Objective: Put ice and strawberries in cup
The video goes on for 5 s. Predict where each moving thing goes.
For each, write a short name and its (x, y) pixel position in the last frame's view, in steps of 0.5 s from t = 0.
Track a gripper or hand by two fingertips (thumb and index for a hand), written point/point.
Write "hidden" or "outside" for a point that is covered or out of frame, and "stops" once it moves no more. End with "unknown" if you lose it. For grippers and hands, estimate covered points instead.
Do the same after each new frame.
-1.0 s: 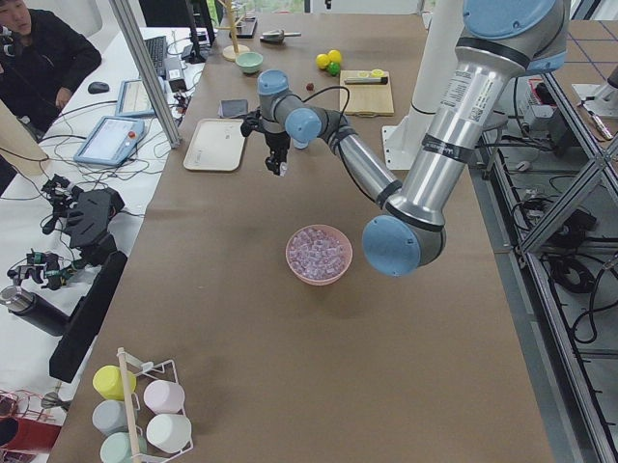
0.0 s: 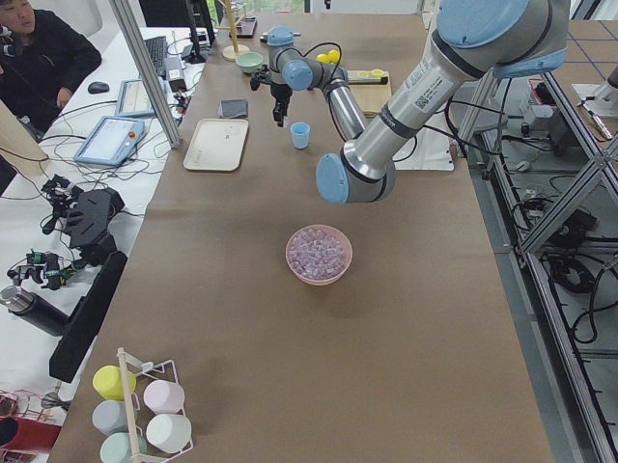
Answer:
clear ice cube: (285, 122) (291, 123) (296, 125) (298, 126) (300, 127) hidden hidden hidden hidden hidden hidden
robot's left gripper: (281, 127)/(285, 119) (289, 129)/(292, 121) (295, 131)/(297, 123) (297, 129)/(300, 120) (298, 128)/(302, 117) (283, 149)/(289, 135) (271, 169)/(278, 154) stops
robot's right gripper: (329, 12)/(327, 7) (329, 12)/(328, 8) (329, 12)/(328, 8) (329, 12)/(328, 8) (320, 13)/(320, 9) (293, 31)/(296, 25) (297, 75)/(300, 66) (302, 87)/(304, 78) (305, 89)/(306, 80) (308, 91)/(309, 83) (309, 91)/(309, 87)

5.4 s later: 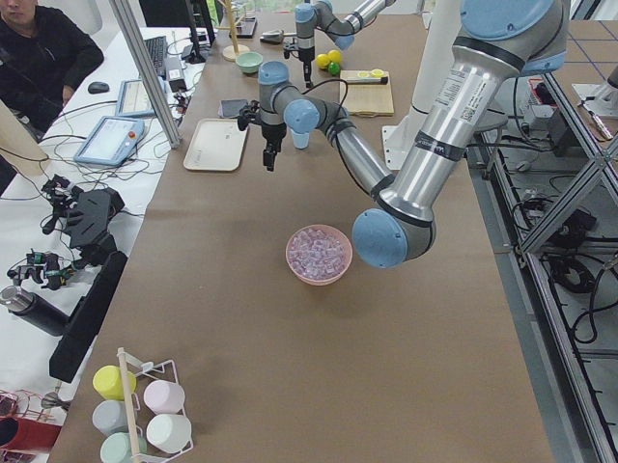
red strawberry: (310, 87) (306, 96) (302, 104) (298, 111) (298, 112) hidden hidden hidden hidden hidden hidden
human hand on the right: (64, 98)/(66, 105) (62, 99)/(64, 106) (60, 100)/(62, 107) (58, 101)/(61, 108) (59, 101)/(61, 108) (59, 102)/(61, 108) (60, 102)/(62, 109) (49, 89)/(49, 97) (34, 60)/(32, 66) (22, 12)/(18, 6) (25, 12)/(22, 5)
robot's left gripper: (270, 171)/(277, 154) (260, 184)/(269, 167) (253, 195)/(264, 178) (253, 195)/(263, 177) (253, 194)/(264, 176) (252, 198)/(263, 180) (230, 236)/(243, 214) (230, 288)/(244, 260) (240, 323)/(255, 291) (252, 345)/(267, 311) (259, 345)/(269, 310)
robot's right gripper: (309, 89)/(309, 86) (304, 95)/(304, 92) (301, 112)/(302, 109) (299, 122)/(300, 119) (299, 125)/(301, 120) (295, 117)/(299, 107) (283, 69)/(285, 61) (288, 22)/(286, 13) (304, 5)/outside (308, 2)/outside (309, 1)/outside

